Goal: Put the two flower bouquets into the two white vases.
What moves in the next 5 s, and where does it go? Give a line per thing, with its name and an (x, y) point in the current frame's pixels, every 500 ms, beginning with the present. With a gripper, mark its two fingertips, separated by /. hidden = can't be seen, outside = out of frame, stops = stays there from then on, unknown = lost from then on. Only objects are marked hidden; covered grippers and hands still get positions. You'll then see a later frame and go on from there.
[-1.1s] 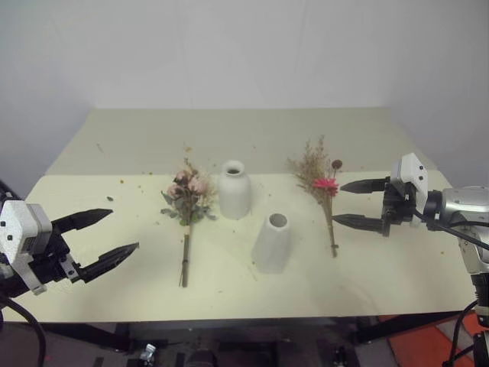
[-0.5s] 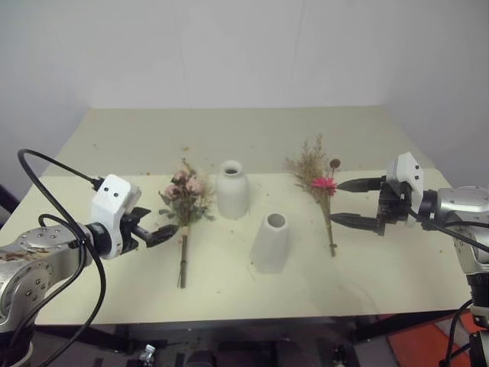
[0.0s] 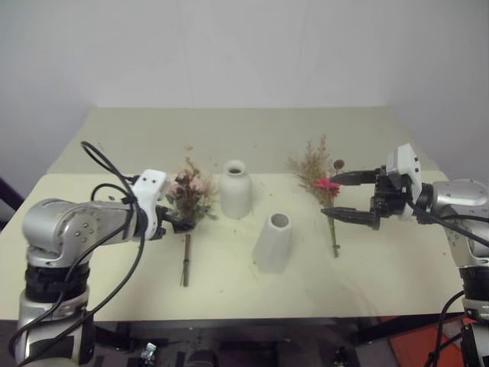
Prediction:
pink rose bouquet: (188, 208) (190, 208) (160, 145) (193, 19) (236, 34) (249, 69) (264, 99) (262, 112) (261, 108) (254, 108) (254, 108)
dried grass bouquet with magenta flower: (322, 185) (322, 185) (322, 185) (322, 185) (322, 185) (322, 185) (322, 185) (322, 185) (322, 185) (323, 181) (341, 151)
left gripper: (174, 214)/(196, 226) (186, 223)/(196, 228) (151, 168)/(159, 172) (202, 50)/(209, 52) (242, 78)/(248, 80) (247, 123)/(253, 126) (220, 156)/(242, 171) (204, 166)/(221, 193) (215, 174)/(221, 212) (213, 179)/(221, 215) (201, 187)/(206, 225)
right gripper: (329, 180)/(320, 210) (324, 171)/(317, 203) (322, 169)/(314, 202) (318, 165)/(306, 196) (329, 169)/(314, 200) (332, 168)/(316, 199) (334, 170)/(318, 197) (338, 179)/(320, 198) (337, 194)/(323, 208) (331, 202)/(327, 208) (343, 175)/(342, 179)

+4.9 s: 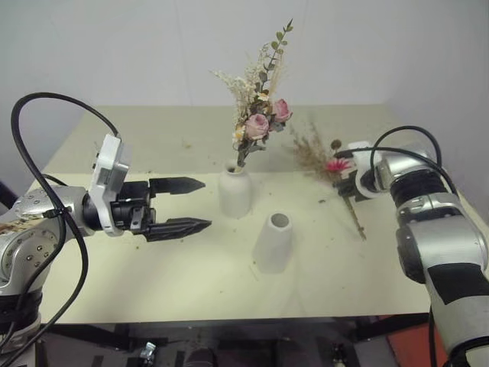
dried grass bouquet with magenta flower: (329, 170) (373, 90) (348, 68) (329, 71) (315, 80) (307, 92) (302, 101) (300, 109) (297, 109) (300, 109) (317, 134)
left gripper: (206, 185)/(212, 222) (186, 193)/(189, 233) (197, 196)/(197, 236) (205, 196)/(204, 235) (209, 196)/(206, 236) (209, 196)/(206, 236) (209, 196)/(206, 236) (207, 196)/(205, 235) (206, 195)/(204, 233) stops
right gripper: (337, 186)/(337, 191) (353, 137)/(351, 140) (324, 124)/(321, 127) (307, 127)/(304, 130) (293, 141)/(290, 144) (289, 155)/(285, 158) (287, 167)/(284, 170) (293, 173)/(282, 182) (297, 176)/(296, 193) (290, 177)/(292, 196) (303, 179)/(303, 197)

